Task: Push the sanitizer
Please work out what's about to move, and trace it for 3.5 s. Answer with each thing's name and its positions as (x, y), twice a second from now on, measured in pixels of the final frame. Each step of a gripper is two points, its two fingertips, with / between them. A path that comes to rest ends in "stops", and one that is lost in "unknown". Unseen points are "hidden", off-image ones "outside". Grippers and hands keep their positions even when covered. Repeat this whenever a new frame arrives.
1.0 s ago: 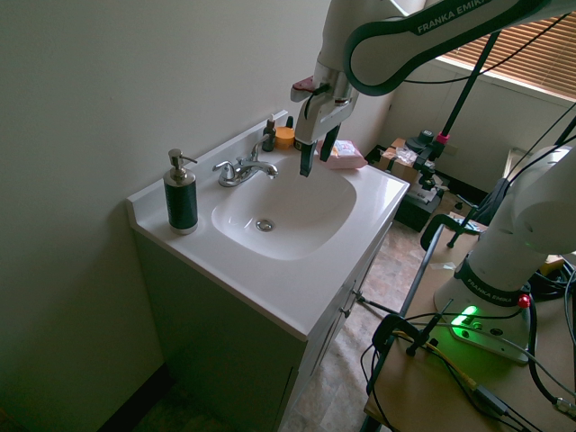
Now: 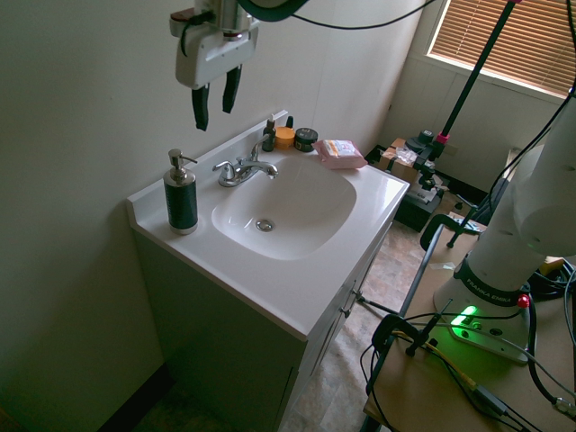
robot gripper: (203, 130)/(227, 112) (187, 135)/(204, 123) (177, 142)/(185, 137) (177, 151)/(181, 149) (178, 158)/(181, 155) (179, 156)/(183, 154) (197, 137)/(201, 135) (244, 133)/(248, 131)

